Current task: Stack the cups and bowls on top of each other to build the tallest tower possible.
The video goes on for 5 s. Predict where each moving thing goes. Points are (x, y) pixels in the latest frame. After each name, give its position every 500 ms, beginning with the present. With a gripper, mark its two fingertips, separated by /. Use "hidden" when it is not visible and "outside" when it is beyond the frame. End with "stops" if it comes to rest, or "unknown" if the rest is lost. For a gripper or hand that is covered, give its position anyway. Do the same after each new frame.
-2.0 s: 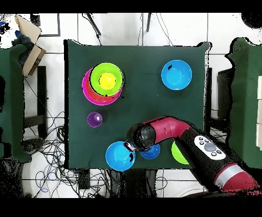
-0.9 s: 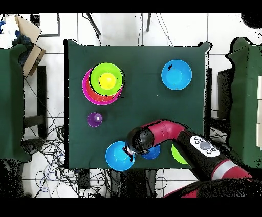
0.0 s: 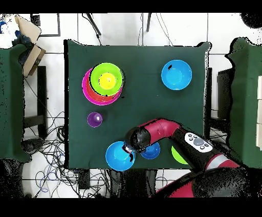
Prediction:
light blue bowl: (120, 156) (121, 156) (122, 154) (123, 152) (124, 147) (122, 139) (122, 135) (124, 131) (121, 120) (115, 99) (109, 81)
gripper: (126, 147)/(130, 141) (127, 146)/(131, 140) (128, 144)/(128, 143) (129, 141)/(129, 141) (131, 137)/(131, 137) (130, 130)/(130, 130) (132, 125)/(132, 125) (134, 122)/(134, 122) (132, 110)/(132, 110) (127, 90)/(127, 90) (122, 75)/(122, 75)

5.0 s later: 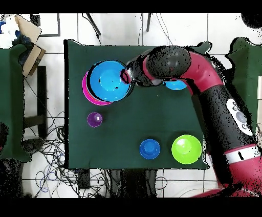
light blue bowl: (109, 81) (103, 67) (105, 71) (111, 75) (113, 73) (113, 75) (112, 77) (110, 80) (110, 81) (110, 81) (108, 81)
gripper: (122, 75)/(122, 75) (116, 60)/(116, 60) (117, 67)/(117, 67) (125, 70)/(125, 70) (127, 69)/(127, 69) (126, 70)/(126, 70) (125, 73)/(125, 73) (123, 77)/(123, 77) (123, 77)/(123, 77) (123, 77)/(123, 77) (120, 77)/(120, 77)

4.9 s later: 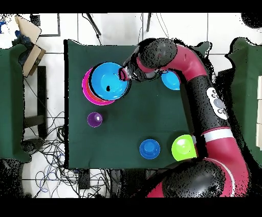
light blue bowl: (109, 81) (105, 80) (102, 78) (103, 77) (103, 76) (103, 78) (102, 84) (100, 89) (103, 91) (106, 91) (107, 89)
gripper: (121, 77)/(121, 77) (117, 76)/(117, 76) (115, 73)/(115, 73) (115, 72)/(115, 72) (116, 72)/(116, 72) (117, 74)/(117, 74) (115, 79)/(115, 79) (112, 84)/(112, 84) (115, 86)/(115, 86) (118, 86)/(118, 86) (119, 83)/(119, 83)

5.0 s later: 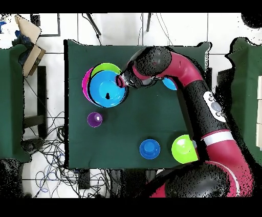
light blue bowl: (107, 89) (108, 85) (109, 85) (110, 85) (110, 85) (109, 85) (109, 85) (109, 85) (109, 85) (111, 86) (120, 93)
lime green bowl: (106, 79) (106, 79) (106, 79) (106, 79) (106, 79) (106, 79) (106, 79) (106, 79) (106, 79) (107, 80) (110, 84)
gripper: (119, 83)/(119, 83) (120, 80)/(120, 80) (120, 80)/(120, 80) (121, 80)/(121, 80) (121, 78)/(121, 78) (120, 79)/(120, 79) (120, 79)/(120, 79) (120, 79)/(120, 79) (120, 79)/(120, 79) (117, 80)/(123, 78) (116, 81)/(123, 78)

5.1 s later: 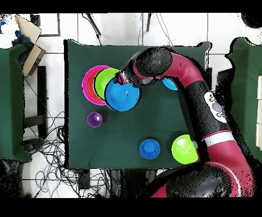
light blue bowl: (122, 94) (122, 94) (119, 92) (108, 84) (98, 76) (97, 66) (100, 63) (96, 74) (92, 74) (91, 75) (90, 75)
lime green bowl: (111, 84) (111, 84) (109, 84) (105, 84) (102, 83) (103, 80) (101, 79) (100, 86) stops
yellow cup: hidden hidden hidden hidden (101, 88) (100, 84) (96, 80) (98, 89) (102, 90) stops
gripper: (116, 81)/(123, 78) (116, 81)/(123, 78) (114, 80)/(122, 77) (106, 73)/(113, 70) (101, 71)/(108, 68) (104, 71)/(112, 67) (108, 70)/(114, 67) (108, 68)/(108, 68) (105, 69)/(105, 69) stops

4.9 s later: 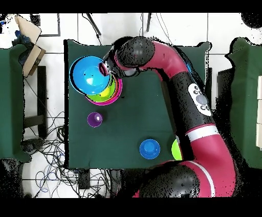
light blue bowl: (90, 75) (90, 72) (93, 75) (99, 80) (99, 84) (99, 85) (105, 88) (113, 91) (113, 90) (113, 88) (113, 86)
lime green bowl: (100, 86) (100, 86) (100, 86) (100, 86) (100, 86) hidden hidden (104, 90) (104, 90) (103, 87) (103, 85)
gripper: (104, 70)/(104, 70) (104, 66)/(104, 66) (107, 69)/(107, 69) (113, 74)/(113, 74) (112, 78)/(112, 78) (111, 76)/(111, 76) (107, 76)/(114, 73) (108, 75)/(115, 72) (108, 74)/(115, 71) (106, 73)/(114, 69) (107, 71)/(115, 67)

